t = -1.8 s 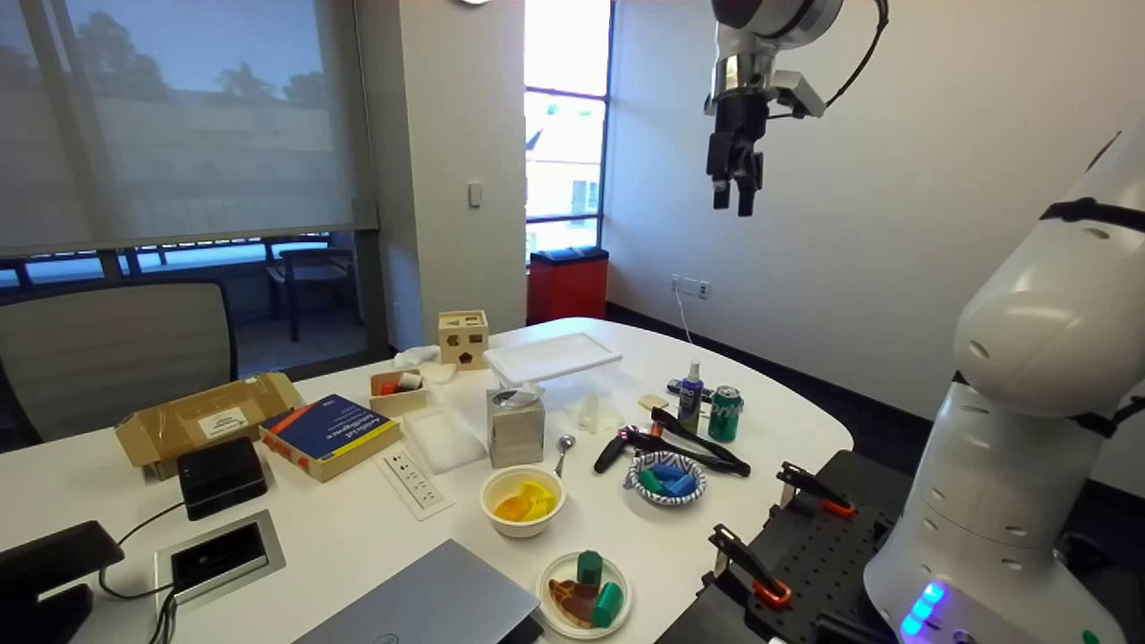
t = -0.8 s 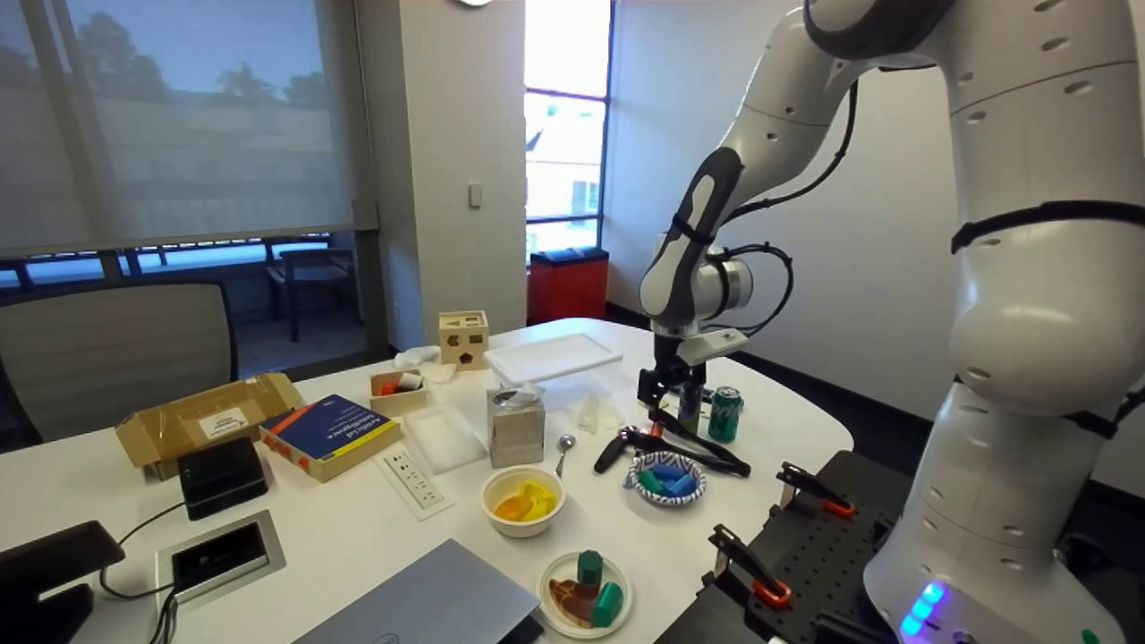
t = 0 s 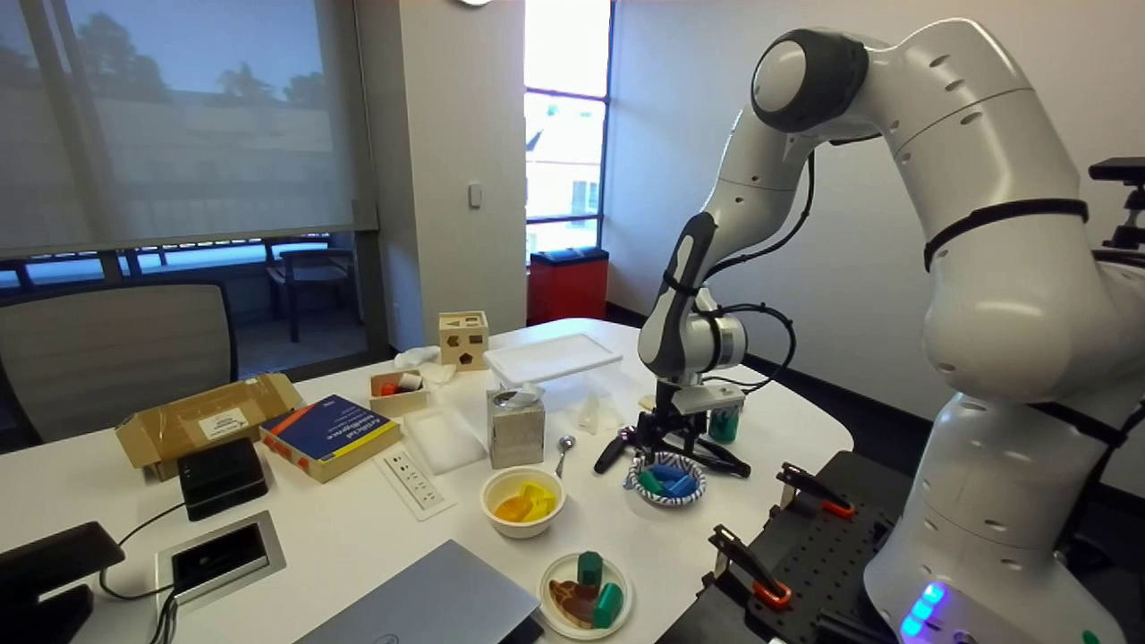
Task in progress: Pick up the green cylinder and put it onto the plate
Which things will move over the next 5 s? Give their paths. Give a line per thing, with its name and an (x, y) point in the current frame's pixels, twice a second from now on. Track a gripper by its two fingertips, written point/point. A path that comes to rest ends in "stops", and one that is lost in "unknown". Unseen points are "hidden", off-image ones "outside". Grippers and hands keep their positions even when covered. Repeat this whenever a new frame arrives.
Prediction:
gripper: (687, 452)/(652, 461) (679, 464)/(644, 473) (676, 469)/(641, 477) (682, 471)/(647, 480) (684, 476)/(647, 488) (682, 475)/(643, 488) (679, 482)/(651, 492) (682, 483)/(648, 495) (673, 492)/(657, 498) (672, 491)/(657, 497) (666, 469)/(650, 474)

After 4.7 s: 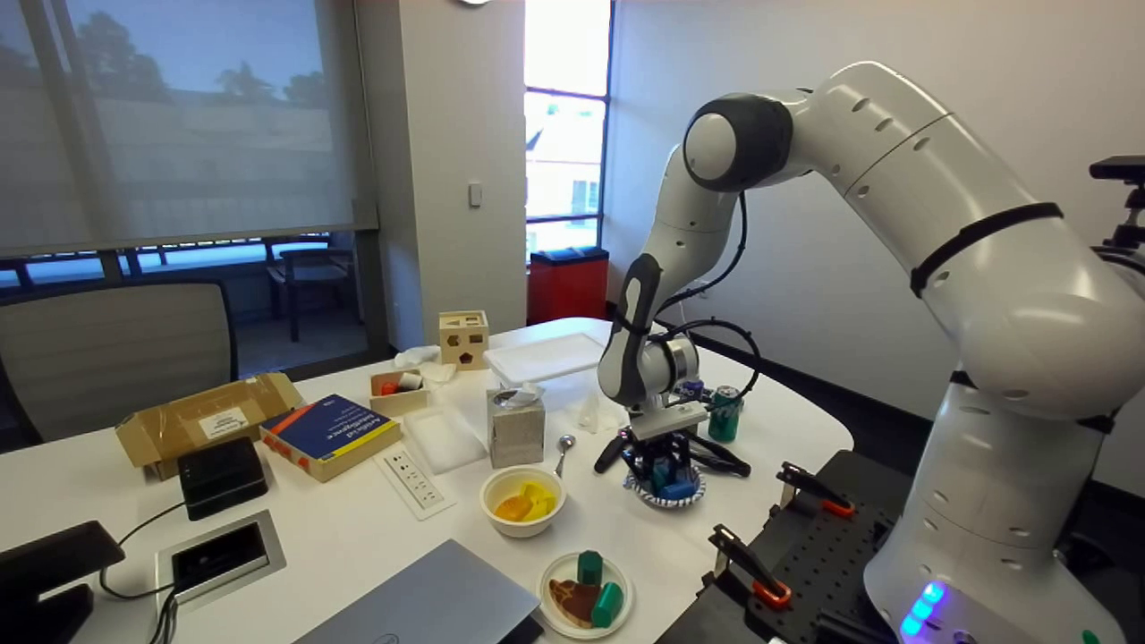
green cylinder: (657, 481) (646, 470) (648, 467) (649, 466) (650, 466) (651, 465) (653, 465) (652, 463) (635, 453) (603, 476) (583, 533)
gripper: (671, 488)/(656, 494) (660, 461)/(645, 465) (650, 457)/(635, 461) (667, 456)/(633, 466) (665, 459)/(628, 470) (661, 454)/(632, 463) (655, 460)/(643, 464) (656, 459)/(644, 462) (635, 444)/(622, 448) (599, 468)/(588, 472) (575, 523)/(564, 529)

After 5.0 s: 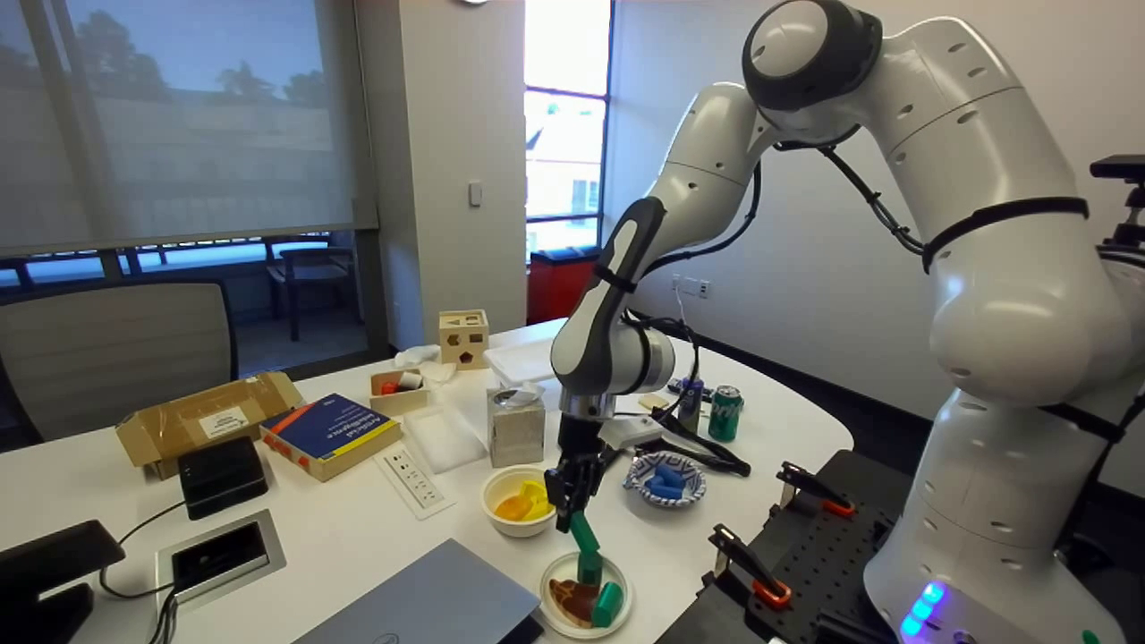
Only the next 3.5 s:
green cylinder: (583, 533) (577, 560) (577, 563) (572, 562) stops
rounded green block: (607, 605) (607, 605) (611, 599) (610, 596) (583, 598) stops
gripper: (575, 523)/(564, 529) (568, 555)/(556, 560) (572, 550)/(560, 555) (570, 551)/(556, 558) (581, 539)/(551, 555) (580, 519)/(551, 534) (585, 474)/(557, 488) (603, 437)/(572, 447)

